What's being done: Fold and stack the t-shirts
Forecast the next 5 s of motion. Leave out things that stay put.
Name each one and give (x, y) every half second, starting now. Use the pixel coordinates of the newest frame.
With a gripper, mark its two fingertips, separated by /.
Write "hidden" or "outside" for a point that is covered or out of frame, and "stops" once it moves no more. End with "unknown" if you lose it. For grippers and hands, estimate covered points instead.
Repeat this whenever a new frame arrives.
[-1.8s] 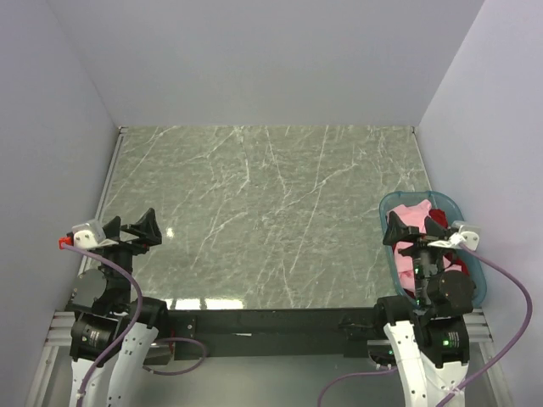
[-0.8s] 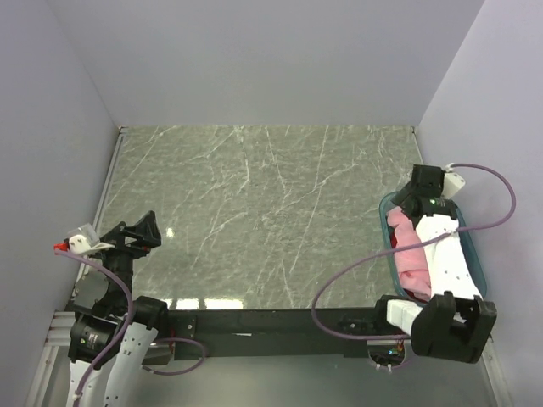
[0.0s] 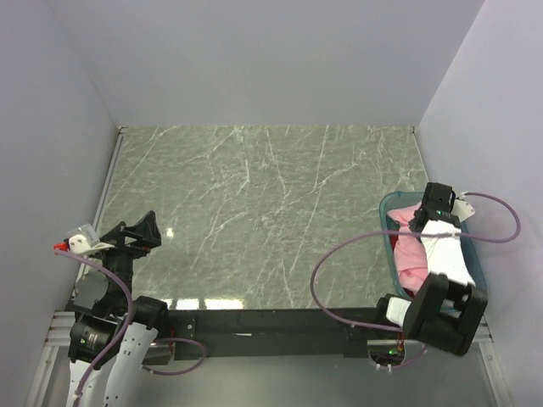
pink t-shirt: (421, 248) (423, 244) (393, 224) (290, 212) (232, 212) (232, 212) (232, 212) (232, 212) (232, 212) (232, 212) (231, 196)
robot's left gripper: (125, 221)/(151, 210) (127, 220)/(152, 209) (128, 220)/(154, 209) (129, 220)/(154, 209) (138, 217)/(164, 206) (177, 198)/(203, 187) (203, 168)/(229, 162) (232, 164)/(255, 167) (240, 173)/(255, 175) (248, 172)/(248, 172) (219, 124)/(219, 124)
robot's right gripper: (419, 233)/(420, 235) (436, 201)/(437, 202) (388, 142)/(389, 143) (213, 175)/(222, 172) (238, 200)/(256, 190) (306, 207)/(323, 205) (304, 209)/(320, 208) (301, 209)/(316, 208) (300, 212)/(314, 211) (300, 215)/(314, 215) (308, 218)/(314, 218)

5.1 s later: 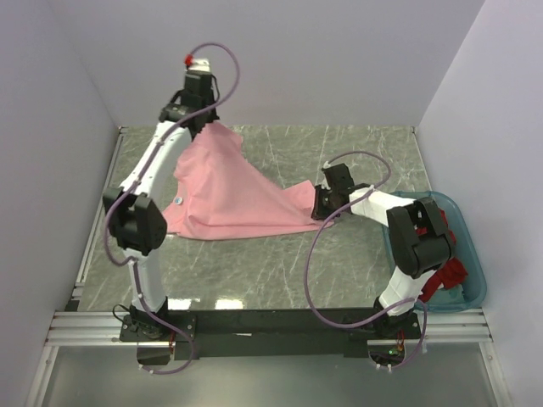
pink t-shirt: (231, 194) (232, 203) (239, 210) (244, 213) stops
robot's left gripper: (208, 112)/(208, 112) (196, 134)/(196, 134) (156, 157)/(156, 157) (155, 183)/(155, 183) (150, 194)/(150, 194) stops
robot's right gripper: (312, 217)/(316, 217) (314, 214)/(323, 215) (315, 211)/(328, 213) (307, 211)/(320, 212) (306, 207)/(318, 208) (303, 198)/(314, 195) (302, 206)/(312, 203) (301, 208)/(309, 206) (303, 204)/(308, 202) (302, 206)/(307, 204) (306, 203)/(306, 203)

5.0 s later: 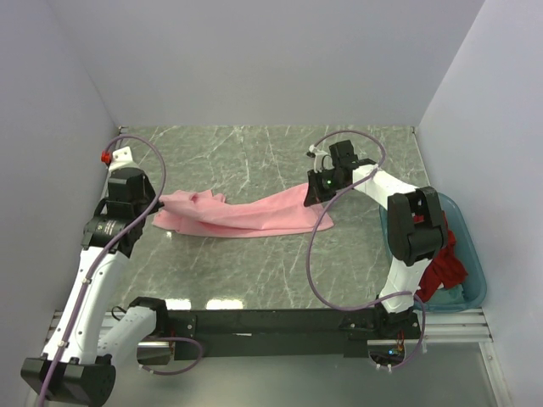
pink t-shirt: (244, 215) (235, 181) (220, 176) (221, 218) (236, 241) (240, 231) (240, 223) (240, 223) (240, 227) (240, 232) (240, 237)
robot's left gripper: (152, 195)/(152, 195) (124, 122)/(124, 122) (41, 112)/(41, 112) outside (166, 134)/(166, 134) (190, 151)/(190, 151) (186, 128)/(186, 128) (184, 143)/(184, 143) (178, 154)/(178, 154) (176, 174)/(176, 174) (171, 186)/(171, 186)
robot's right gripper: (305, 204)/(305, 204) (323, 136)/(323, 136) (371, 125)/(371, 125) (383, 150)/(383, 150) (336, 176)/(336, 176) (329, 167)/(329, 167) (331, 158)/(331, 158) (330, 158)/(330, 158) (333, 165)/(333, 165) (334, 175)/(334, 175) (334, 185)/(334, 185)

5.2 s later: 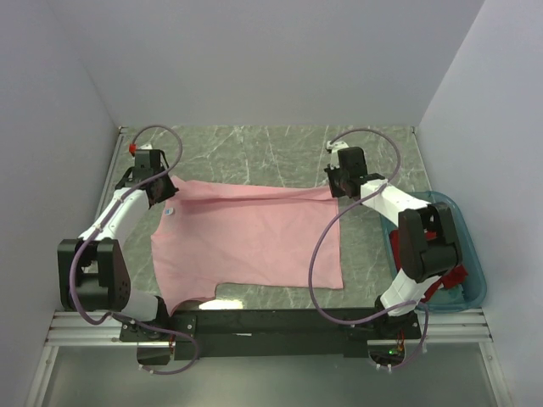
robot's left gripper: (171, 192)/(171, 192) (170, 197)/(170, 197) (171, 205)/(171, 205) (171, 217)/(171, 217) (170, 224)/(172, 223) (158, 220)/(176, 206) (176, 214)/(184, 208) (172, 231)/(179, 223) (153, 201)/(168, 187) (157, 199)/(172, 189) (161, 196)/(166, 193)
robot's right gripper: (334, 188)/(334, 188) (333, 196)/(333, 196) (333, 199)/(333, 199) (330, 208)/(331, 207) (323, 211)/(335, 208) (316, 201)/(328, 200) (311, 206)/(323, 208) (319, 214)/(329, 217) (331, 192)/(343, 197) (326, 191)/(337, 197) (328, 195)/(331, 196)

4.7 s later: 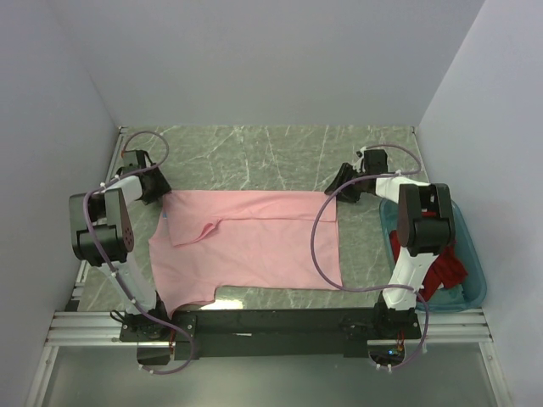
pink t-shirt: (240, 242) (245, 234) (249, 226) (251, 224) (251, 224) (252, 224) (253, 224) (253, 224) (252, 220) (251, 211) (252, 210)
robot's left gripper: (159, 198)/(170, 191) (164, 193)/(164, 193) (167, 187)/(170, 186) (146, 182)/(167, 169) (194, 191)/(200, 188) (218, 212)/(222, 211) (218, 218)/(225, 216) (201, 208)/(210, 204) (201, 210)/(209, 205) (195, 198)/(212, 188) (170, 228)/(184, 217)
robot's right gripper: (325, 192)/(335, 197) (331, 191)/(331, 191) (338, 171)/(339, 171) (339, 167)/(352, 172) (327, 190)/(341, 193) (313, 212)/(326, 213) (313, 216)/(327, 217) (311, 217)/(325, 219) (306, 211)/(318, 215) (304, 196)/(317, 200) (328, 214)/(346, 219)

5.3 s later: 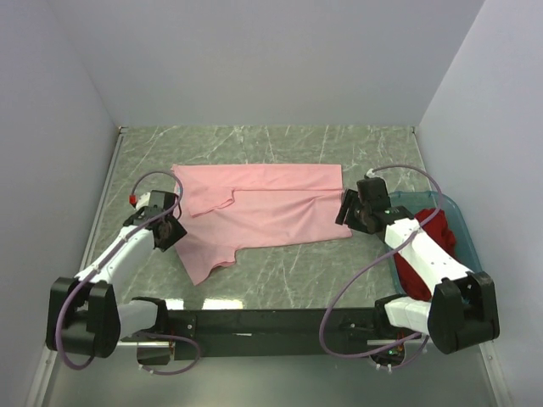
robot's left gripper: (172, 243)/(181, 235) (172, 252)/(182, 244) (177, 246)/(177, 246) (178, 249)/(178, 249) (178, 251)/(178, 251) (180, 254)/(180, 254) (176, 252)/(176, 252) (173, 236)/(173, 236) (172, 217)/(172, 217) (174, 212)/(174, 212) (174, 212)/(174, 212)
robot's right gripper: (337, 219)/(355, 225) (339, 224)/(358, 230) (342, 228)/(358, 233) (343, 234)/(357, 239) (347, 238)/(360, 243) (352, 242)/(354, 242) (358, 250)/(358, 250) (357, 228)/(357, 228) (354, 210)/(354, 210) (352, 208)/(352, 208) (349, 208)/(350, 209)

